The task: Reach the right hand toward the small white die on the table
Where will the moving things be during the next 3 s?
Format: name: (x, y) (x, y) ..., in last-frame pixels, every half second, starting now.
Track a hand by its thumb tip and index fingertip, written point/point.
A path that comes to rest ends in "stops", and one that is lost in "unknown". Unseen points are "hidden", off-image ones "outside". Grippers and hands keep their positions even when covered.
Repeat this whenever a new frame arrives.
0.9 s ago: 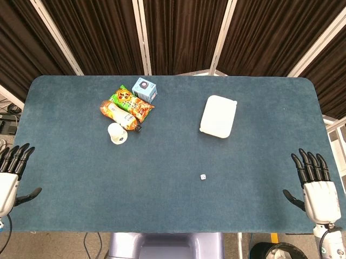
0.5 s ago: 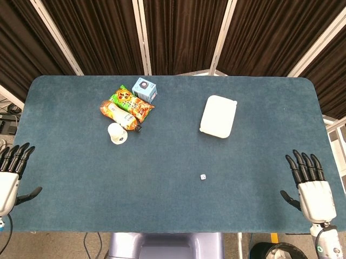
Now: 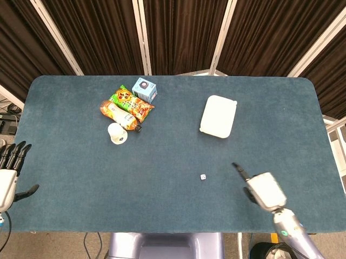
right robot hand: (244, 188)/(232, 163) (223, 192)/(208, 172) (220, 193)/(205, 174) (219, 194)/(203, 176) (224, 194)/(209, 174) (238, 193)/(225, 167) (251, 192)/(240, 160)

